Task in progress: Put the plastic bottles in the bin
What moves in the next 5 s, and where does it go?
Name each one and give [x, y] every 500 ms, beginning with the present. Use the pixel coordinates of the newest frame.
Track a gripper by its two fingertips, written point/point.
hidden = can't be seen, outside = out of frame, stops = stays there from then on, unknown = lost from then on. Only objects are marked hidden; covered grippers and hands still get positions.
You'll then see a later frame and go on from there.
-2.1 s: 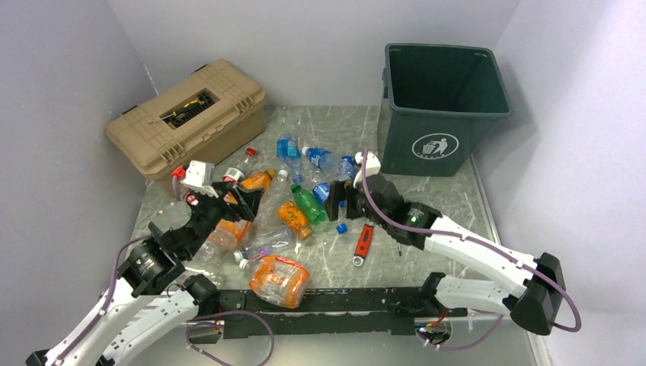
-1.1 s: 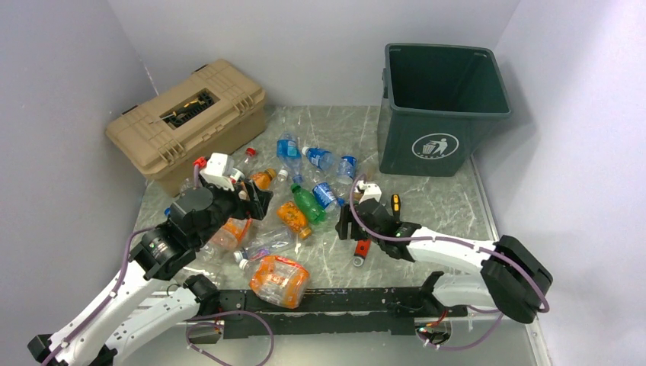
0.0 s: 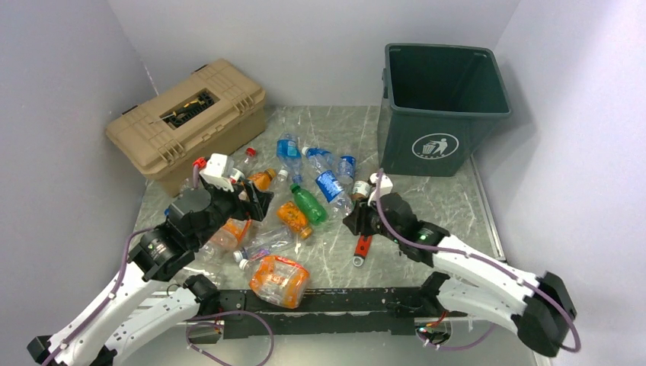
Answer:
clear bottle with blue label and blue cap: [329, 186] [318, 204] [316, 235] [312, 240] [310, 242] [311, 241] [307, 228] [300, 211] [292, 206] stops
robot's left gripper: [244, 186]/[273, 192] [255, 176]/[281, 195] [296, 205]/[299, 237] [301, 221]/[297, 255] [299, 226]/[295, 255] [300, 232]/[297, 252] [306, 223]/[307, 244] [306, 208]/[313, 228] [297, 208]/[305, 226] stops
robot's right gripper: [344, 220]/[353, 218] [350, 234]/[357, 227] [353, 255]/[358, 246] [345, 254]/[349, 244] [346, 253]/[350, 243] [345, 260]/[353, 235] [358, 225]/[374, 197] [355, 187]/[369, 164] [315, 180]/[328, 154] [306, 174]/[317, 144] [296, 171]/[303, 156]

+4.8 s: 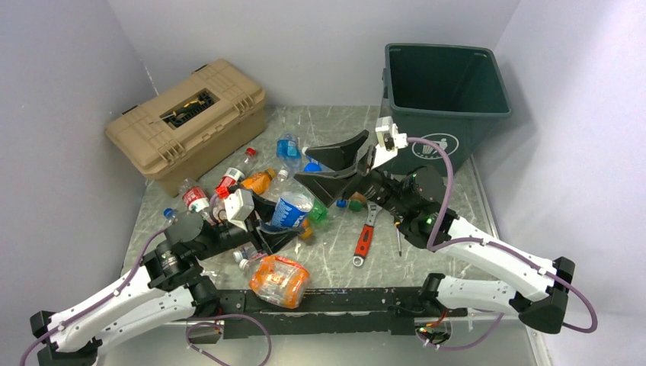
clear bottle with blue label and blue cap: [292, 206] [296, 208] [398, 100] [451, 81] hidden hidden hidden hidden hidden hidden hidden
robot's left gripper: [298, 210]/[305, 228] [294, 204]/[307, 236] [279, 196]/[295, 227] [281, 197]/[298, 227] [282, 198]/[300, 227] [271, 189]/[294, 213] [253, 184]/[282, 199] [255, 185]/[284, 200] stops
robot's right gripper: [295, 173]/[305, 151] [299, 172]/[303, 161] [431, 58]/[447, 57] [492, 24]/[505, 30] [485, 41]/[513, 60] [416, 35]/[447, 46] [341, 174]/[366, 172] [330, 163]/[359, 158] [319, 169]/[343, 156] [322, 177]/[344, 164] [327, 178]/[341, 168]

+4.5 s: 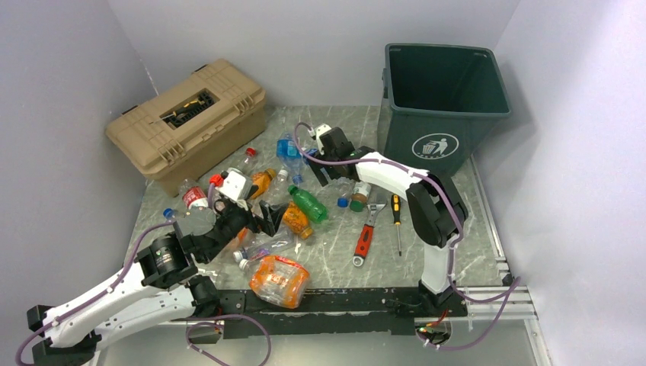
clear bottle with blue label and white cap: [322, 159] [323, 153] [324, 148] [324, 153] [321, 164] [316, 170] [310, 175] [307, 185] [306, 200] [307, 208] [310, 214]
robot's left gripper: [259, 186]/[288, 203] [260, 186]/[288, 203] [250, 184]/[278, 200] [282, 186]/[302, 211] [302, 175]/[320, 199] [313, 164]/[321, 187] [323, 179]/[325, 196] [321, 184]/[322, 200] [322, 205]/[316, 224] [323, 218]/[314, 236] [322, 224]/[315, 240]
robot's right gripper: [323, 178]/[344, 164] [327, 178]/[341, 169] [327, 165]/[344, 157] [325, 194]/[334, 185] [324, 201]/[327, 186] [321, 208]/[322, 192] [315, 215]/[315, 199] [314, 221]/[317, 197] [345, 224]/[354, 193] [336, 212]/[346, 182] [315, 195]/[328, 167]

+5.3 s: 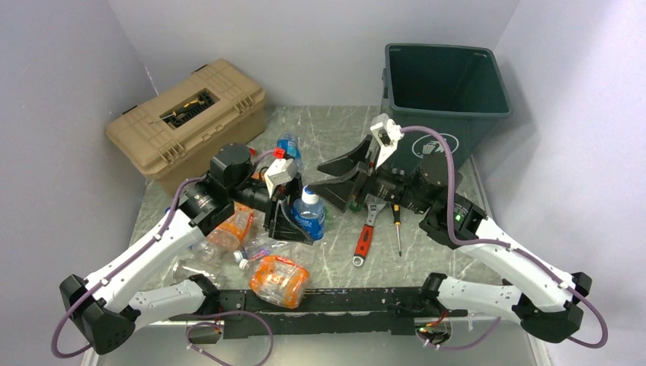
clear bottle with blue label and white cap: [309, 214] [309, 213] [309, 212] [331, 187] [398, 124] hidden hidden hidden hidden hidden hidden
robot's left gripper: [321, 224]/[314, 241] [321, 221]/[315, 238] [321, 220]/[316, 237] [321, 213]/[314, 242] [307, 192]/[313, 223] [295, 180]/[311, 206] [285, 176]/[304, 201] [285, 176]/[304, 202] [280, 172]/[302, 194] [262, 167]/[290, 182] [260, 166]/[289, 181]
robot's right gripper: [308, 185]/[318, 166] [309, 199]/[317, 171] [302, 198]/[307, 180] [304, 193]/[307, 183] [411, 94]/[426, 89] [460, 15]/[475, 18] [495, 51]/[506, 56] [464, 73]/[487, 85] [439, 35]/[471, 52] [307, 176]/[338, 159] [346, 218]/[374, 215]

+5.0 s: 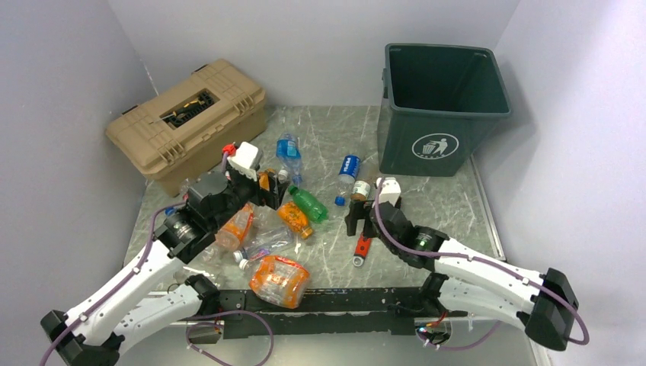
brownish bottle with white label and green cap: [362, 187] [362, 187] [362, 187] [363, 185] [350, 180] [336, 198] [321, 216] [322, 228] [322, 229] [322, 225] [326, 216]
robot's left gripper: [260, 166]/[288, 180] [264, 170]/[292, 185] [265, 171]/[292, 186] [267, 172]/[294, 188] [268, 171]/[294, 187] [293, 168]/[310, 189] [298, 189]/[299, 230] [312, 201]/[305, 239] [315, 204]/[307, 237] [312, 211]/[307, 231] [320, 213]/[320, 234]
robot's right gripper: [346, 218]/[374, 215] [355, 201]/[377, 209] [350, 194]/[367, 201] [352, 199]/[363, 203] [344, 199]/[355, 200] [334, 240]/[339, 231] [339, 242]/[345, 232] [344, 245]/[350, 235] [340, 241]/[346, 230] [340, 241]/[347, 230] [354, 220]/[369, 194]

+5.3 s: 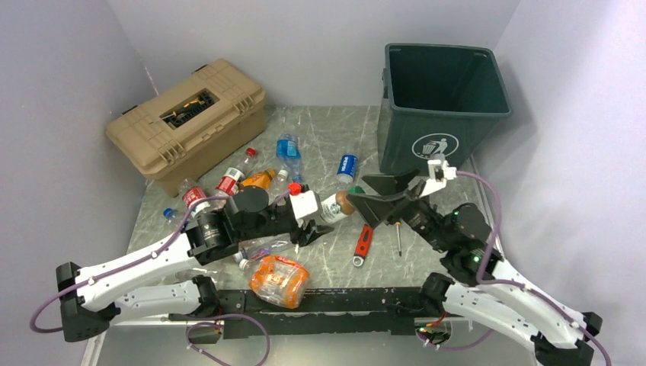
brownish bottle with white label and green cap: [330, 210] [329, 205] [343, 188] [411, 111] [447, 77] [457, 93] hidden hidden hidden hidden hidden
robot's left gripper: [328, 208]/[334, 228] [332, 209]/[339, 226] [325, 202]/[340, 232] [264, 162]/[294, 189] [242, 169]/[276, 186] [252, 171]/[283, 189] [253, 172]/[283, 189] [257, 173]/[287, 189] [264, 176]/[293, 193] stops
robot's right gripper: [347, 193]/[362, 176] [340, 179]/[351, 165] [338, 174]/[345, 168] [435, 80]/[453, 81] [460, 40]/[477, 48] [475, 69]/[488, 77] [460, 58]/[485, 78] [366, 96]/[395, 105] [339, 202]/[367, 203] [343, 200]/[368, 206] [332, 183]/[357, 191]

